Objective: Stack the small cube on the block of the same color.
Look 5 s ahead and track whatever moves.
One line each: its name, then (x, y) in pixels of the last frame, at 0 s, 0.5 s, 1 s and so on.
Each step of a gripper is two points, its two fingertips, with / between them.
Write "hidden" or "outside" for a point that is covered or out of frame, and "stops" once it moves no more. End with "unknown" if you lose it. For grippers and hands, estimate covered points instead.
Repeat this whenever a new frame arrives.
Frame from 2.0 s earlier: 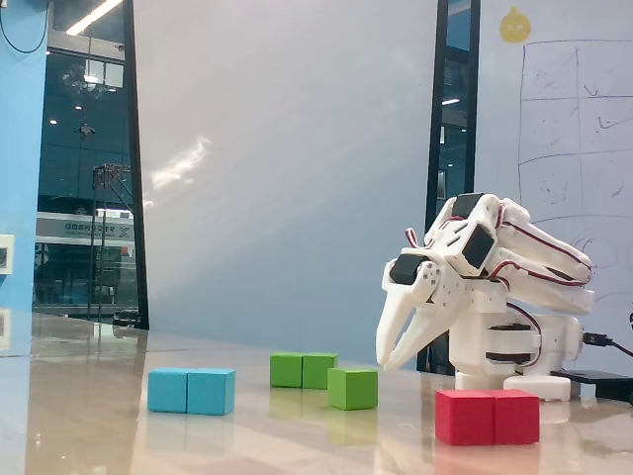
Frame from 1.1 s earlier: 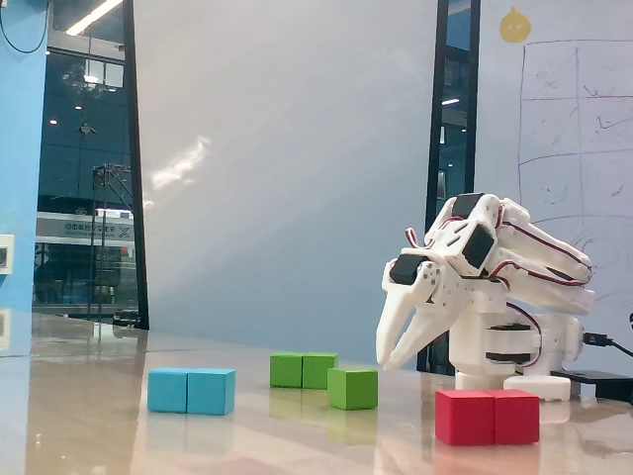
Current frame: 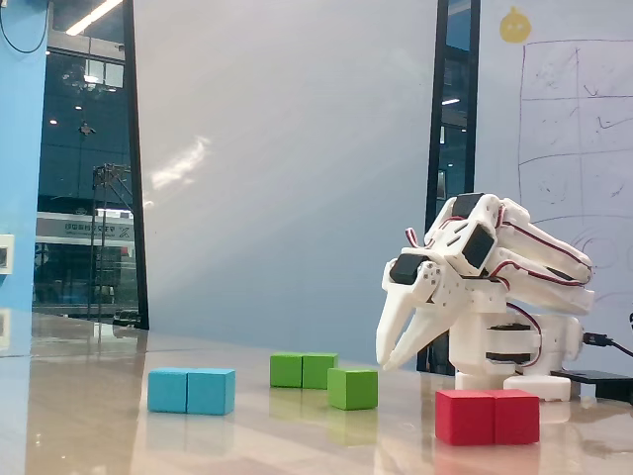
gripper: (385, 372)/(385, 372) (384, 334)/(384, 334) (361, 304)/(361, 304) (365, 342)/(364, 342) (346, 347)/(346, 347) (353, 358)/(353, 358) (355, 361)/(355, 361) (351, 364)/(319, 358) (365, 363)/(321, 361) (375, 367)/(331, 369) (370, 384)/(325, 387)

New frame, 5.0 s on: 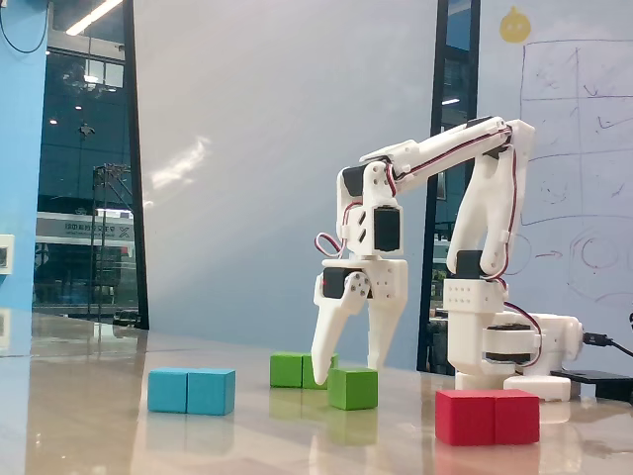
small green cube: (352, 389) (352, 389) (360, 387) (320, 368) (281, 339) (279, 328) (298, 332) (308, 332) (312, 339) stops
gripper: (370, 384)/(325, 387) (373, 393)/(329, 399) (373, 394)/(346, 397) (349, 387)/(321, 387) (277, 340)/(248, 332) (284, 337)/(257, 330) (310, 341)/(283, 338) (320, 342)/(292, 340) (324, 349)/(296, 348) (324, 349)/(296, 349) (324, 348)/(276, 348)

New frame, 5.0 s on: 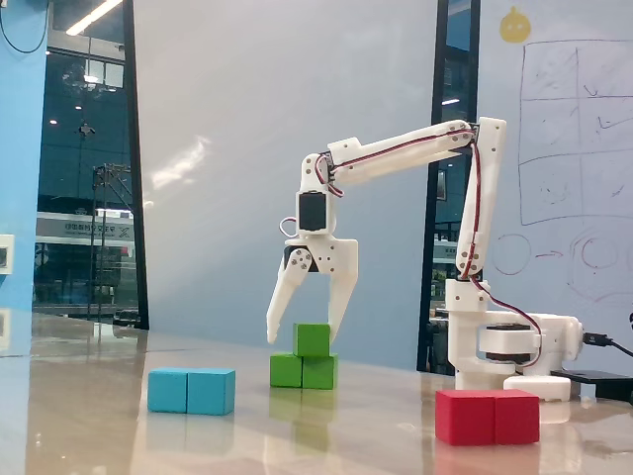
small green cube: (312, 339) (310, 341) (305, 346) (273, 375) (268, 380) stops
gripper: (324, 348)/(276, 348) (324, 348)/(275, 348) (316, 333)/(267, 327) (324, 319)/(275, 313) (323, 319)/(274, 312) (341, 297)/(300, 279) (351, 329)/(315, 304) (351, 329)/(315, 304) (362, 333)/(320, 304) (365, 345)/(324, 310) (362, 357)/(324, 319)

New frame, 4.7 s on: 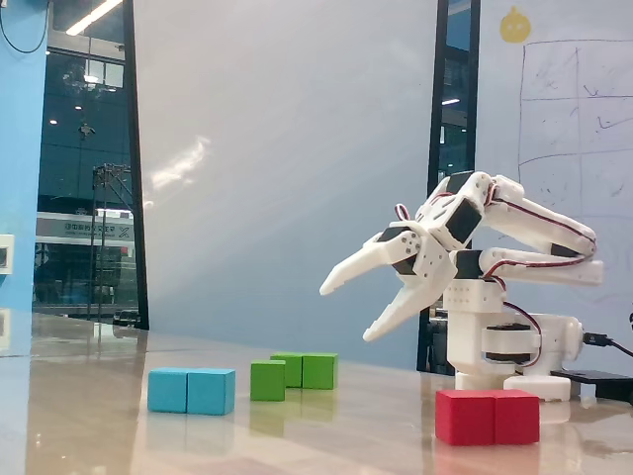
gripper: (362, 341)/(323, 304) (359, 358)/(322, 319) (371, 369)/(331, 334) (380, 373)/(341, 340) (381, 373)/(341, 340) (381, 373)/(341, 340) (381, 373)/(369, 364) (381, 371)/(381, 371) (381, 371)/(381, 371) (378, 367)/(378, 367) (345, 314)/(345, 314)

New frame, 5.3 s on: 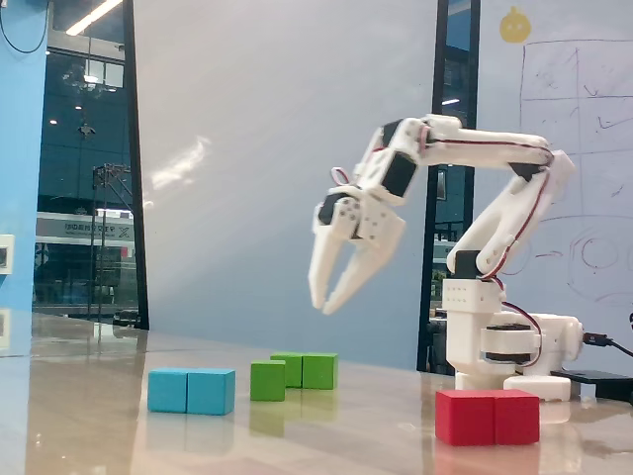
small green cube: (268, 380) (268, 380) (268, 380) (268, 380) (268, 380) (268, 380) (268, 380) (268, 380) (266, 380) (258, 365) (239, 331)
gripper: (320, 311)/(320, 311) (282, 332)/(281, 332) (273, 345)/(270, 344) (273, 350)/(225, 338) (276, 358)/(226, 347) (289, 359)/(238, 352) (296, 373)/(245, 369) (293, 381)/(242, 378) (281, 382)/(251, 378) (251, 361)/(222, 353) (243, 336)/(216, 328)

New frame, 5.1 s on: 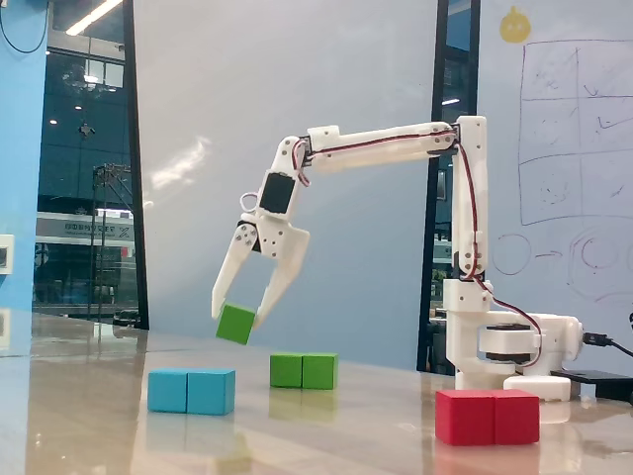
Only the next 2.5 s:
small green cube: (235, 324) (263, 308) (294, 307) (300, 316) (297, 324) (298, 329)
gripper: (247, 329)/(221, 321) (274, 314)/(248, 308) (307, 311)/(281, 309) (313, 322)/(286, 320) (308, 329)/(281, 327) (309, 333)/(282, 331)

